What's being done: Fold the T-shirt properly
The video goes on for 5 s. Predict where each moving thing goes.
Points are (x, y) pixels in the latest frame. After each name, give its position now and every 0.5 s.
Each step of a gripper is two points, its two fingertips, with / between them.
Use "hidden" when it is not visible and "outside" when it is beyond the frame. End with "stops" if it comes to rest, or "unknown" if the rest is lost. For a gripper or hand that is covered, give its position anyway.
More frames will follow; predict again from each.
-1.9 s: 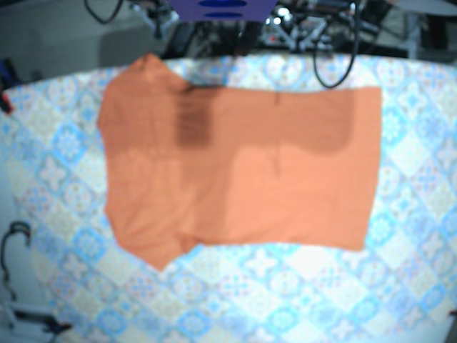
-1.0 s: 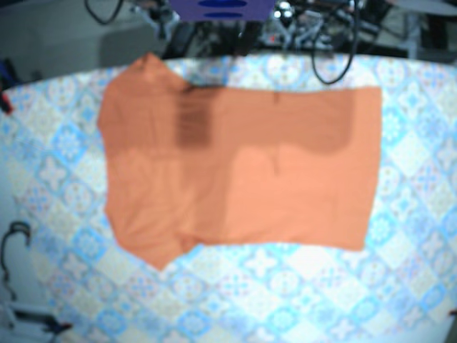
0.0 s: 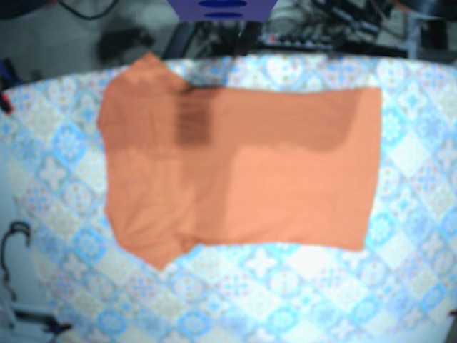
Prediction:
robot's left gripper: outside (414, 20)/(413, 17) (437, 108)/(430, 99) (439, 107)/(432, 98) (434, 82)/(426, 74) (433, 80)/(425, 71) stops
robot's right gripper: outside (80, 13)/(78, 16) (96, 47)/(94, 50) (103, 58)/(102, 61) (124, 54)/(122, 60) (111, 77)/(108, 86) (92, 79)/(88, 88) (90, 75)/(85, 84) (103, 72)/(99, 81) (110, 74)/(106, 84) (110, 76)/(106, 86)

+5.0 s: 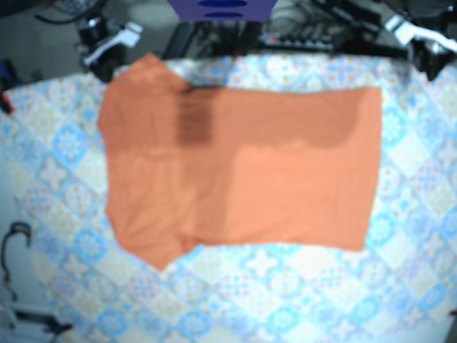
robot's left gripper: (437, 79)/(428, 71) (437, 80)/(429, 71) (439, 79)/(430, 70) (439, 79)/(429, 70) (436, 85)/(427, 77) (417, 86)/(404, 69) (391, 96)/(384, 79) (392, 105)/(386, 88) (392, 113)/(386, 95) (393, 123)/(387, 105) (393, 110)/(387, 92)
robot's right gripper: (110, 76)/(106, 86) (115, 90)/(111, 100) (110, 91)/(105, 101) (111, 89)/(107, 98) (109, 88)/(109, 88) (113, 87)/(113, 87) stops

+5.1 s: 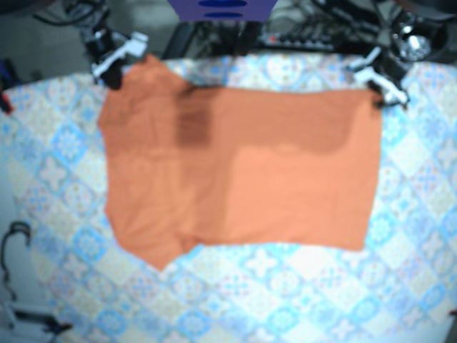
orange T-shirt: (232, 165) (232, 165) (231, 164) (234, 148) (236, 132) (237, 130) (237, 139) (239, 147) (242, 153) stops
robot's left gripper: (390, 108)/(384, 90) (388, 104)/(384, 94) (384, 103)/(383, 102) (396, 88)/(396, 86) (403, 65)/(403, 63) (399, 57)/(398, 56) (399, 83)/(399, 82) (405, 111)/(404, 110) (411, 118)/(410, 117) (408, 115)/(407, 114) (410, 113)/(409, 112)
robot's right gripper: (113, 86)/(113, 87) (113, 86)/(113, 87) (114, 83)/(114, 83) (106, 69)/(105, 70) (97, 57)/(97, 58) (94, 58)/(94, 58) (94, 82)/(93, 83) (91, 109)/(91, 110) (105, 113)/(104, 114) (106, 130)/(106, 131) (104, 123)/(104, 124)

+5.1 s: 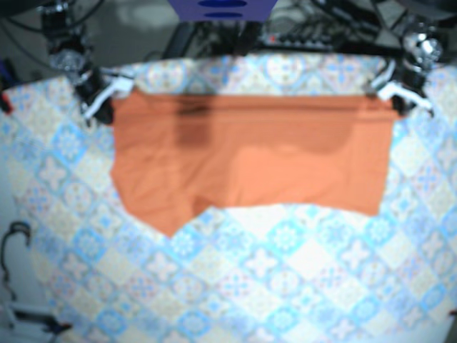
robot's left gripper: (409, 113)/(409, 112) (410, 114)/(408, 112) (415, 121)/(408, 111) (415, 121)/(408, 110) (415, 121)/(408, 110) (415, 122)/(407, 110) (441, 132)/(431, 122) (454, 142)/(441, 134) (440, 103)/(429, 91) (434, 92)/(424, 79) (435, 92)/(425, 79)
robot's right gripper: (104, 123)/(104, 124) (104, 124)/(104, 124) (103, 124)/(103, 124) (104, 121)/(102, 129) (96, 118)/(95, 127) (77, 123)/(76, 132) (68, 160)/(63, 168) (68, 178)/(59, 186) (75, 112)/(67, 121) (103, 91)/(98, 101) (104, 91)/(99, 101)

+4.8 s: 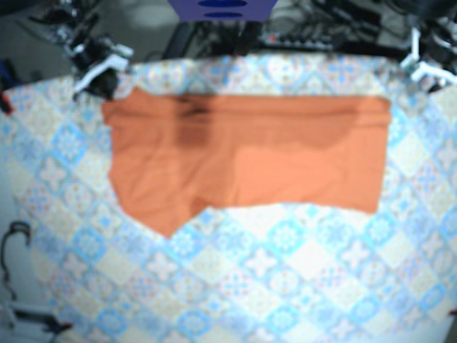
robot's left gripper: (435, 91)/(424, 78) (436, 92)/(425, 79) (437, 93)/(427, 80) (436, 92)/(426, 79) (436, 92)/(426, 79) (419, 95)/(411, 81) (404, 107)/(398, 93) stops
robot's right gripper: (106, 89)/(101, 99) (105, 97)/(100, 106) (109, 96)/(104, 105) (112, 97)/(108, 105) (110, 97)/(108, 101) (115, 102)/(114, 103) stops

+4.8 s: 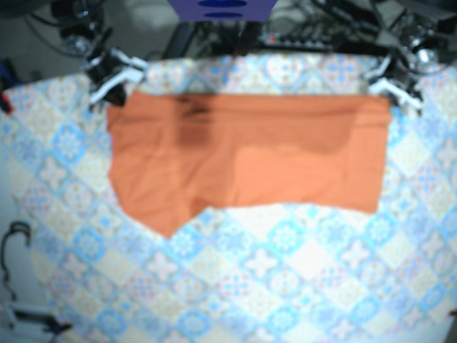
robot's left gripper: (406, 105)/(401, 91) (398, 110)/(393, 96) (397, 110)/(392, 97) (397, 110)/(392, 96) (400, 109)/(393, 90) (399, 111)/(393, 92) (395, 102)/(395, 100) (393, 110)/(392, 109) (392, 117)/(392, 115) (391, 96)/(390, 95) (389, 86)/(389, 85)
robot's right gripper: (118, 101)/(117, 102) (124, 100)/(123, 101) (125, 100)/(125, 101) (125, 100)/(125, 100) (125, 100)/(125, 100) (126, 100)/(126, 100) (126, 100)/(126, 100) (126, 99)/(125, 100) (126, 98)/(125, 98) (126, 97)/(125, 98) (124, 89)/(124, 89)

